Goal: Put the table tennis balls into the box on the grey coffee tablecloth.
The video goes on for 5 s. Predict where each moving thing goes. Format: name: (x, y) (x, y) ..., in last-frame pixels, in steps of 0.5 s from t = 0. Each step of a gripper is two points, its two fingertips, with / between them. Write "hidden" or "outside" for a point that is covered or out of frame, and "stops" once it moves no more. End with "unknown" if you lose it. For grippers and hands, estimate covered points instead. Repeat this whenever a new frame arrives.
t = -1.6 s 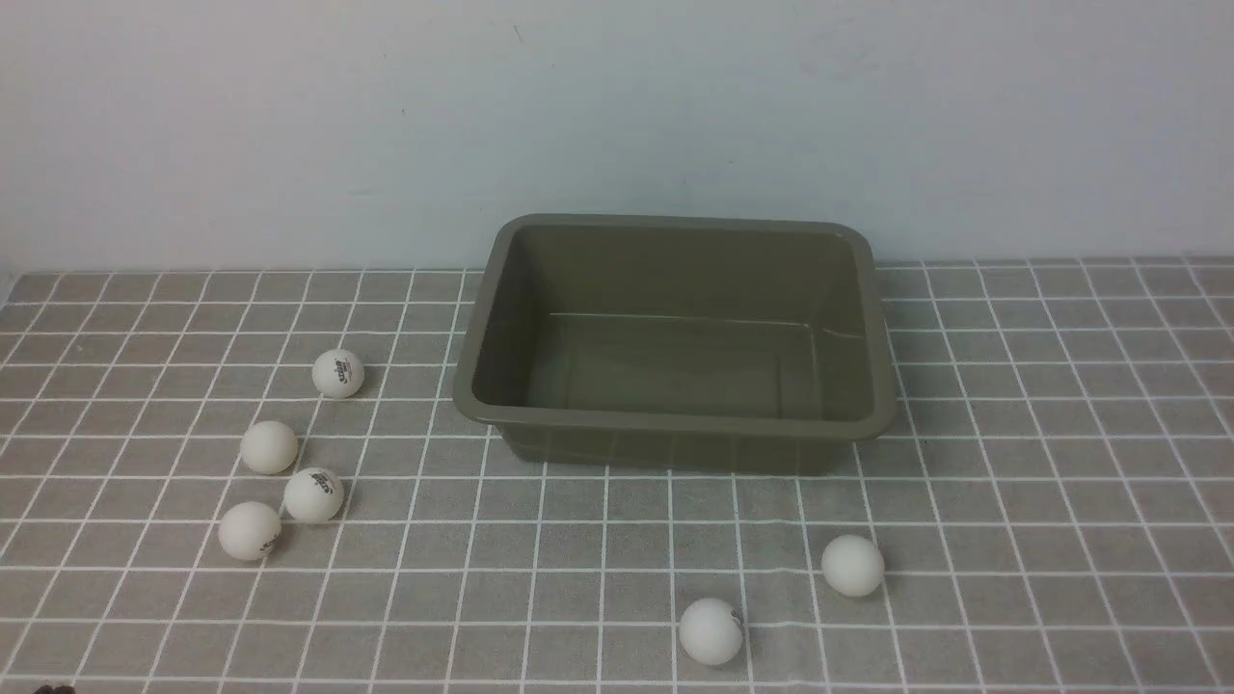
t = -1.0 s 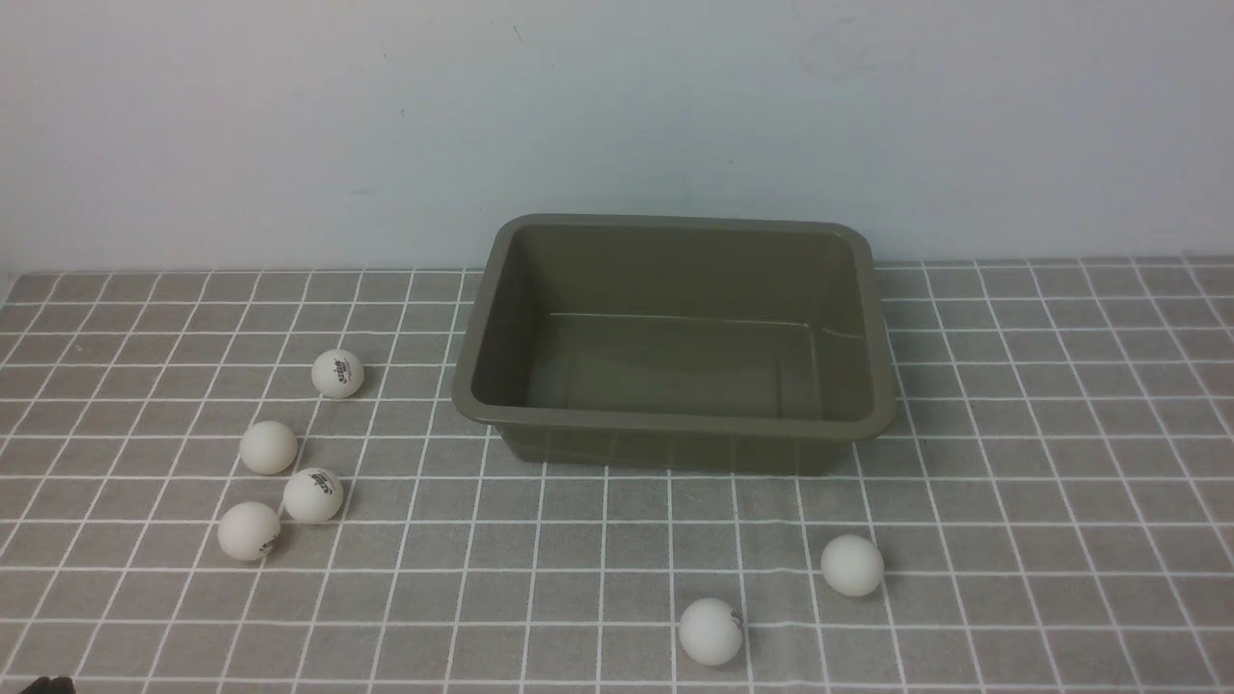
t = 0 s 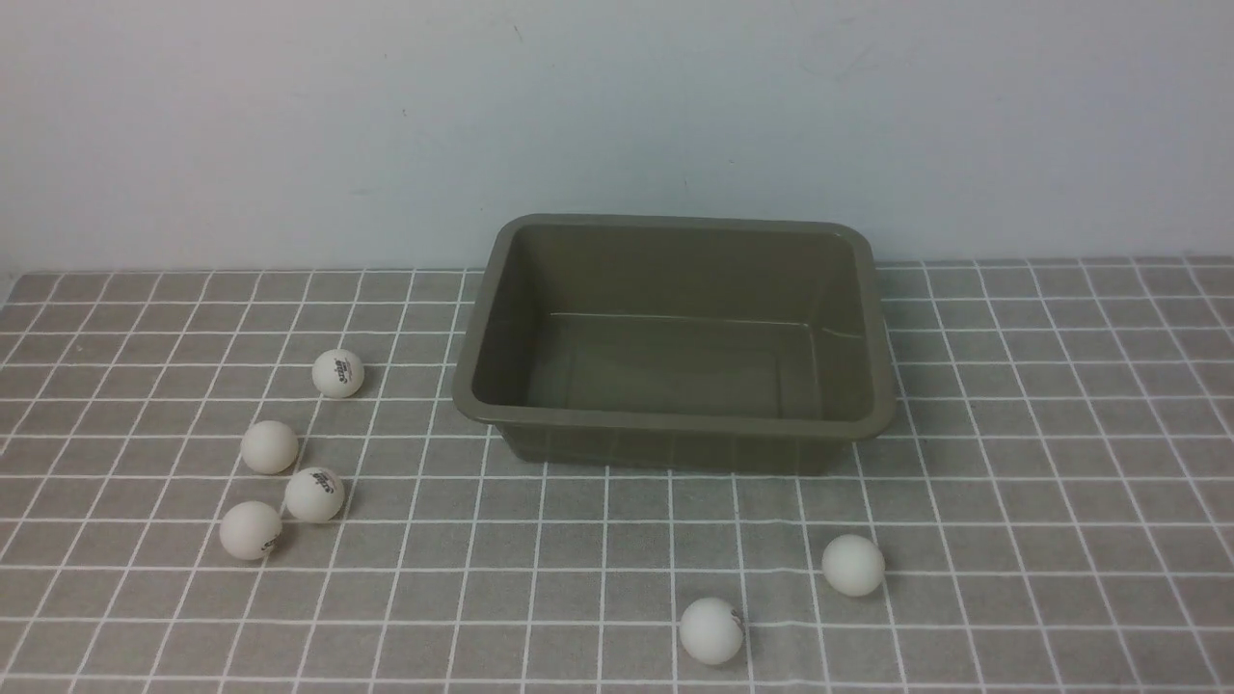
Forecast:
white table tennis ball: (249, 530) (247, 531) (244, 532) (243, 532) hidden hidden (575, 397) (640, 375) (696, 353) (728, 330) (735, 326)
white table tennis ball: (852, 565) (852, 565) (852, 565) (852, 565) (852, 565) (852, 565) hidden hidden (741, 379) (729, 377) (731, 373)
white table tennis ball: (268, 447) (268, 447) (268, 447) (268, 447) (268, 447) (268, 447) (268, 447) (268, 447) (268, 447) (268, 443) (314, 404)
white table tennis ball: (312, 495) (312, 495) (312, 495) (321, 470) (342, 414) (363, 389) stops
robot's left gripper: outside (170, 499)/(170, 499) (193, 494)/(245, 492) (211, 517)/(296, 515) (231, 550)/(282, 549) (348, 287)/(400, 284) (535, 327)/(598, 337) (373, 242)/(373, 242) (235, 412)/(239, 411) (237, 441)/(314, 442) (262, 404)/(309, 403)
robot's right gripper: outside outside outside outside (1174, 401)/(1175, 401) (893, 496)/(943, 483) (831, 598)/(877, 579) (787, 324)/(837, 307) (734, 278)/(810, 252) (810, 134)/(865, 118) (909, 379)/(961, 359)

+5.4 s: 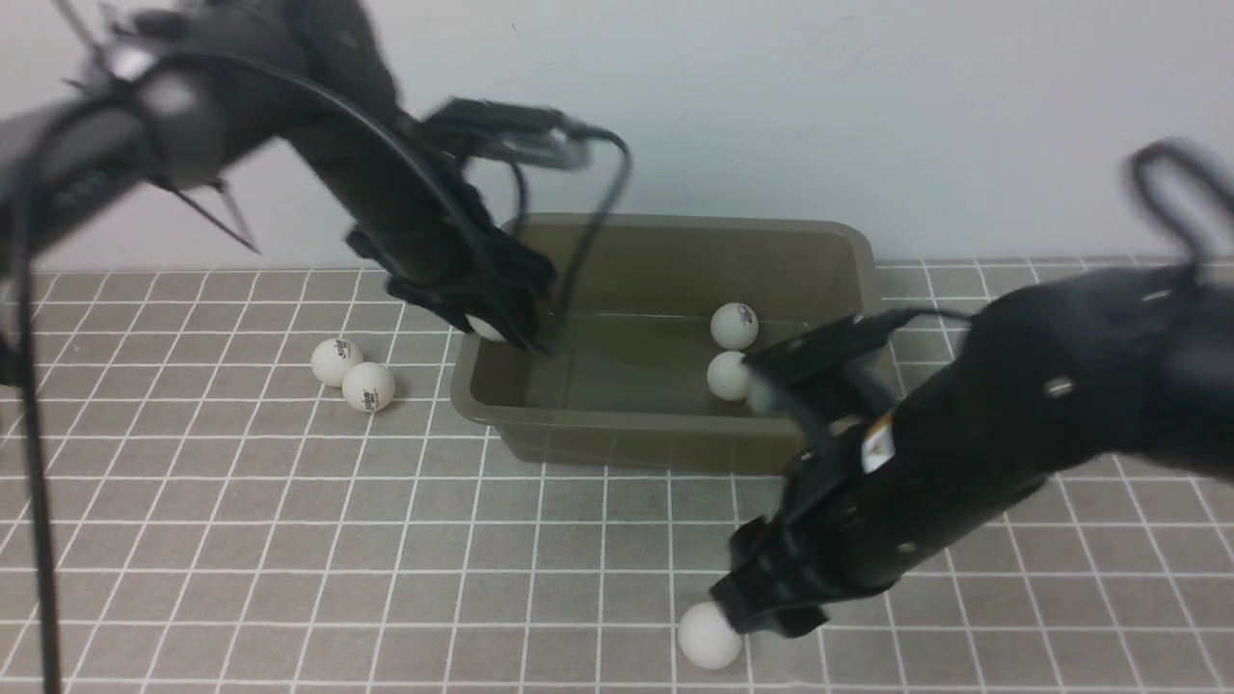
white table tennis ball: (731, 376) (731, 376) (731, 376) (731, 376) (706, 362) (683, 374) (684, 393) stops
white table tennis ball: (490, 318) (581, 403) (629, 420) (639, 420) (625, 420) (598, 420) (590, 420) (611, 423) (621, 420) (611, 420) (597, 420)
white table tennis ball: (710, 632) (713, 636) hidden (760, 305) (773, 436) (777, 436) (754, 436) (728, 428) stops
white table tennis ball: (370, 386) (370, 386) (370, 386) (370, 386) (370, 386) (382, 387) (511, 189) (574, 354) (612, 382) (642, 374) (660, 366)
white table tennis ball: (337, 360) (337, 360) (337, 360) (337, 360) (343, 357) hidden (334, 345) (334, 345) (336, 345) (336, 345) (362, 315)
robot's left gripper: (479, 323)/(522, 335) (527, 317)/(605, 349) (371, 173)/(373, 174) (336, 336)/(350, 337) (350, 375)/(411, 381) (365, 393)/(410, 397) (509, 196)/(552, 201) (513, 242)/(570, 252) (298, 180)/(303, 180) (297, 308)/(358, 308) (333, 356)/(372, 358)
robot's right gripper: (740, 604)/(789, 576) (685, 631)/(760, 597) (714, 574)/(763, 552) (739, 266)/(788, 253) (744, 221)/(825, 201) (772, 198)/(850, 175) (765, 216)/(842, 195) outside outside (1144, 34)/(1144, 34) (1142, 30)/(1142, 30)

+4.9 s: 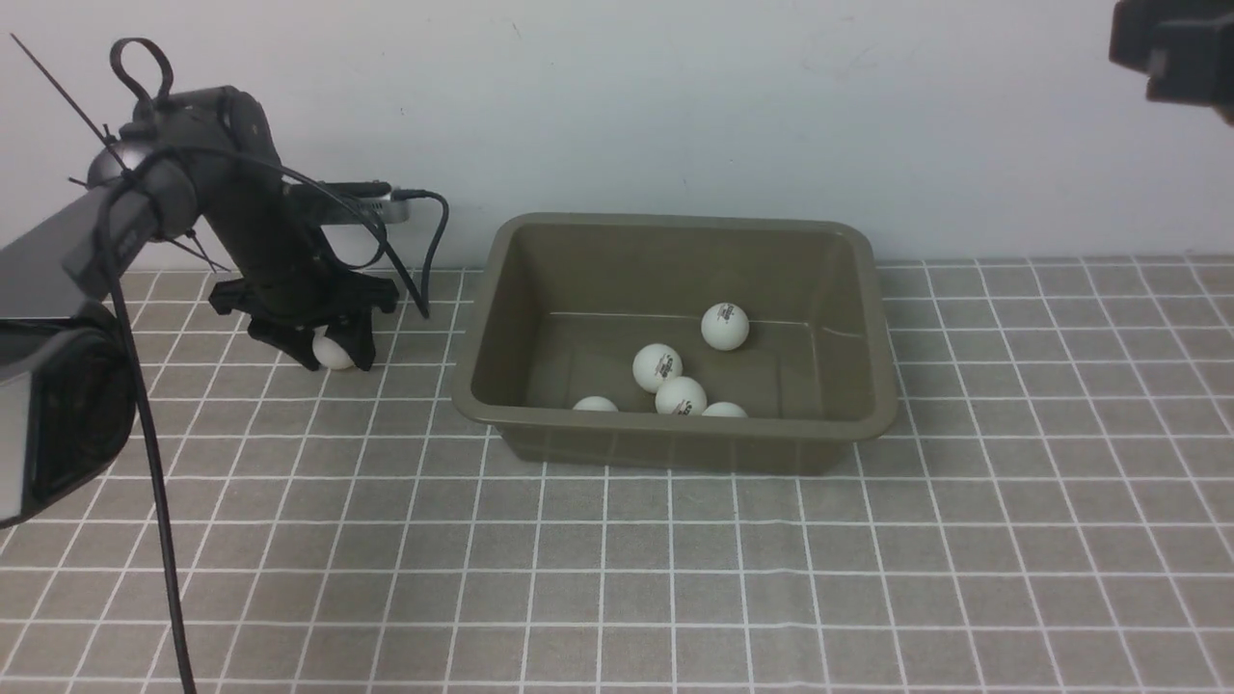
white table tennis ball: (336, 345) (467, 197) (550, 291) (632, 386) stops
robot's left gripper: (323, 361)/(365, 362) (460, 210)/(501, 218) (551, 272)/(606, 287) outside (212, 207)/(212, 207) (60, 461)/(60, 461) (1, 571)/(1, 571) outside stops
robot's right gripper: (1143, 30)/(1143, 30) (1227, 59)/(1227, 59) outside outside outside outside outside outside outside outside outside

